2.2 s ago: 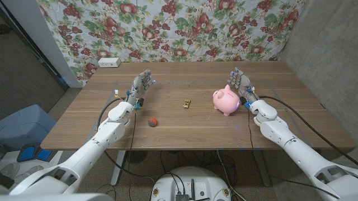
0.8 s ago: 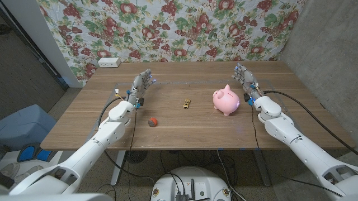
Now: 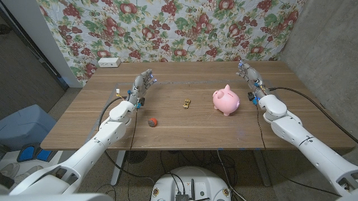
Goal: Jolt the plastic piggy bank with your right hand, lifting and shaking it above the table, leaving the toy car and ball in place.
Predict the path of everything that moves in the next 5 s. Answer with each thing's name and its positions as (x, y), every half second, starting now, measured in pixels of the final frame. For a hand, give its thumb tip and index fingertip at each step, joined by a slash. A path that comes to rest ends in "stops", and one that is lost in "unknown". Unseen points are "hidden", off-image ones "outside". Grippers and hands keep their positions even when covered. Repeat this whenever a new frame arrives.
right robot hand: (240, 64)/(241, 60) (242, 64)/(242, 59) (243, 63)/(241, 59) (242, 62)/(242, 59) (241, 62)/(243, 59) (239, 63)/(244, 60) (238, 64)/(245, 63) (237, 67)/(245, 64) (235, 70)/(244, 66) (232, 73)/(243, 67) (228, 77)/(240, 69)

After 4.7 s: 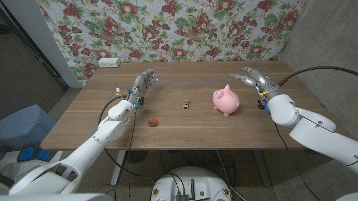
right robot hand: (230, 75)/(242, 68) (228, 78)/(240, 70) (225, 81)/(238, 72) (224, 85)/(238, 75) (222, 89)/(238, 78) (221, 91)/(238, 81) (221, 93)/(237, 83) (220, 95)/(236, 84) (219, 98)/(235, 86) (218, 101)/(233, 88) (218, 103)/(232, 89)

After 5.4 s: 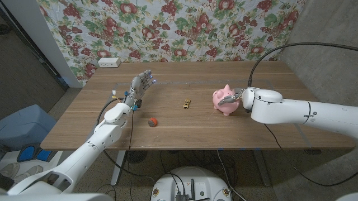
pink plastic piggy bank: (226, 100) (224, 99) (223, 98) (225, 99) (225, 99) (227, 99) (227, 99) (227, 95) (227, 90) (228, 87) (229, 83)
right robot hand: (218, 104)/(232, 90) (215, 103)/(230, 90) (215, 102)/(230, 89) (215, 102)/(230, 87) (215, 102)/(231, 87) (216, 102)/(233, 87) (218, 100)/(236, 88) (218, 97)/(237, 85) (219, 93)/(237, 82) (219, 90)/(238, 79) (221, 86)/(240, 76)

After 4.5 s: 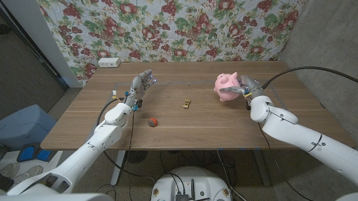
pink plastic piggy bank: (228, 87) (229, 83) (231, 78) (237, 71) (240, 70) (238, 70) (232, 73) (226, 77) (227, 76) (227, 75) (236, 67)
right robot hand: (219, 90)/(238, 79) (221, 86)/(240, 76) (223, 82)/(243, 72) (228, 77)/(250, 68) (230, 75)/(253, 66) (229, 75)/(252, 66) (223, 78)/(244, 68) (219, 81)/(238, 70) (220, 80)/(239, 69) (220, 79)/(239, 68) (227, 72)/(249, 64)

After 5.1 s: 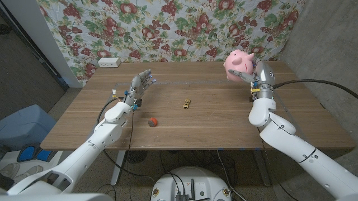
pink plastic piggy bank: (239, 65) (242, 64) (239, 66) (232, 72) (227, 76) (229, 74) (235, 67) (241, 62) (243, 60) (236, 65) (231, 70)
right robot hand: (229, 70)/(252, 63) (232, 69)/(256, 63) (229, 70)/(253, 63) (224, 75)/(244, 66) (220, 79)/(239, 69) (222, 77)/(241, 67) (227, 71)/(248, 61) (231, 67)/(254, 59) (233, 65)/(258, 58) (227, 70)/(250, 60) (224, 74)/(244, 63)

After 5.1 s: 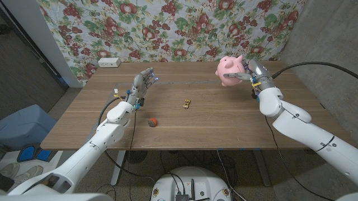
pink plastic piggy bank: (230, 70) (231, 69) (235, 64) (243, 57) (246, 55) (236, 60) (227, 66) (230, 64) (236, 59) (242, 54) (248, 50)
right robot hand: (223, 75)/(243, 64) (224, 74)/(244, 62) (227, 69)/(249, 59) (233, 63)/(258, 56) (235, 61)/(261, 55) (227, 65)/(250, 56) (221, 70)/(241, 60) (223, 68)/(244, 58) (227, 64)/(251, 54) (231, 60)/(257, 51) (236, 56)/(263, 49)

